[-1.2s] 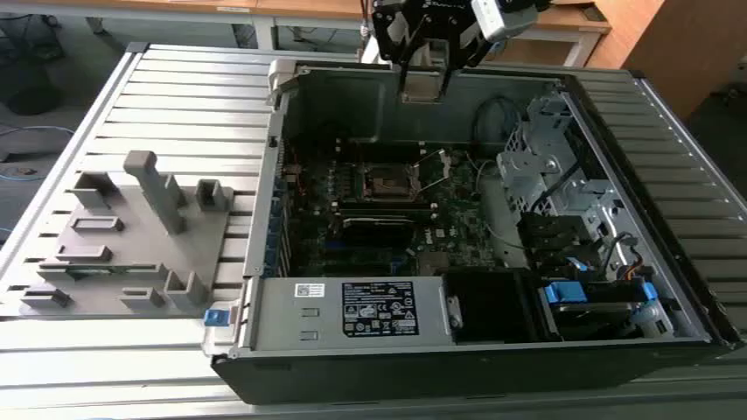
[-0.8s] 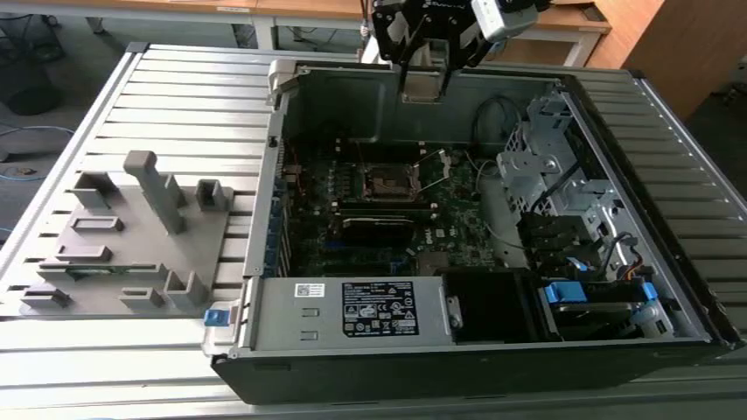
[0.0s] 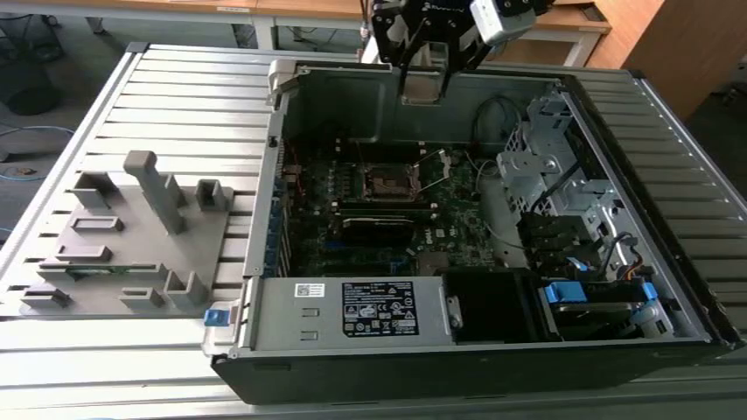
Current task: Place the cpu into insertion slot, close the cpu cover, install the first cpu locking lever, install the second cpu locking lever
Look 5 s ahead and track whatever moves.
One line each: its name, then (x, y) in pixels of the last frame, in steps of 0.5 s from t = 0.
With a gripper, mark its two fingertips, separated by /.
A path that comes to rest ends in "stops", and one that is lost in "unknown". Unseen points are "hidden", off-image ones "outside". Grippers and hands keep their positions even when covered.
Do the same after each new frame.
square silver CPU: (421, 90) (421, 91) (421, 93) (421, 94) (420, 95) (420, 98) (419, 101) (419, 104) stops
gripper: (436, 97)/(403, 96) (436, 98)/(402, 98) (436, 99)/(402, 98) (436, 101)/(402, 100) (435, 101)/(402, 101) (435, 103)/(402, 103) (435, 106)/(402, 105) (434, 108)/(401, 108) (434, 111)/(402, 111) stops

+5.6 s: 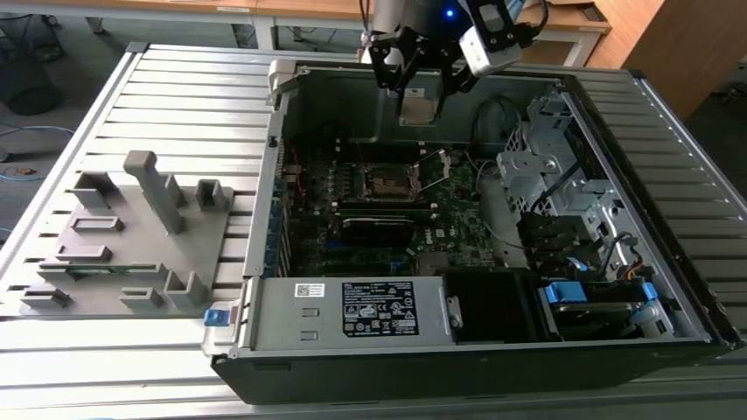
square silver CPU: (418, 112) (418, 113) (418, 114) (418, 115) (417, 116) (417, 118) (417, 119) (416, 122) (416, 125) (415, 128) (414, 132)
gripper: (433, 116)/(401, 116) (433, 116)/(401, 116) (433, 118)/(401, 118) (433, 119)/(401, 119) (432, 120)/(401, 120) (432, 121)/(400, 121) (432, 123)/(400, 123) (432, 125)/(400, 125) (431, 128)/(400, 128) (431, 130)/(400, 130) (430, 133)/(399, 134)

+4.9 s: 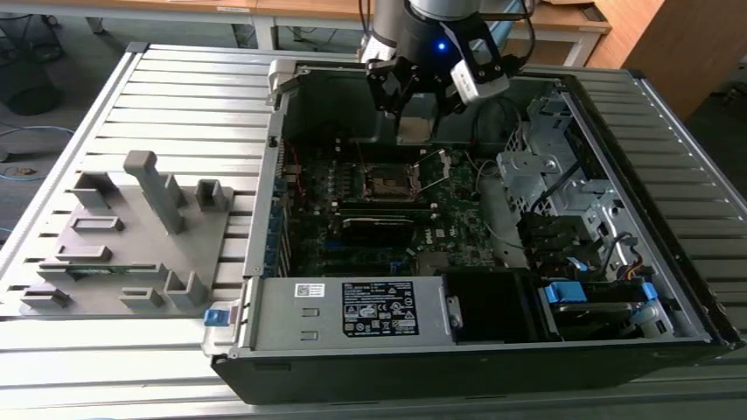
square silver CPU: (414, 131) (411, 135) (409, 139) (408, 142) (407, 145) (406, 146) (405, 148) (404, 151) stops
gripper: (430, 133)/(399, 133) (429, 137)/(398, 138) (424, 142)/(394, 142) (423, 145)/(394, 145) (423, 145)/(394, 145) (423, 149)/(393, 149) (421, 149)/(392, 150) (420, 151)/(391, 152) stops

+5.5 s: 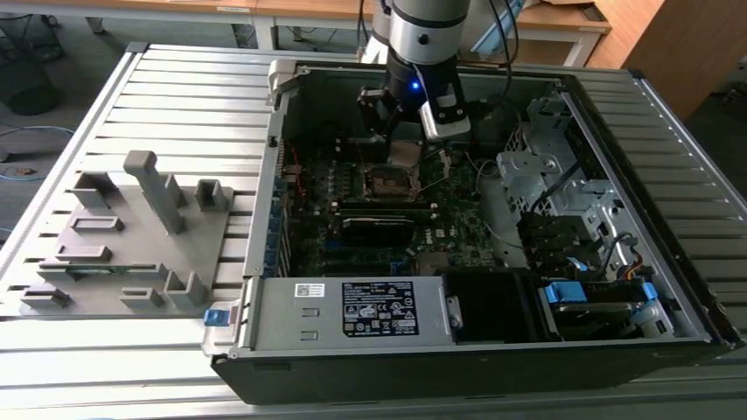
gripper: (422, 158)/(393, 154) (422, 160)/(394, 154) (423, 162)/(395, 154) (423, 164)/(397, 154) (423, 166)/(398, 155) (423, 168)/(399, 155) (423, 169)/(400, 155) stops

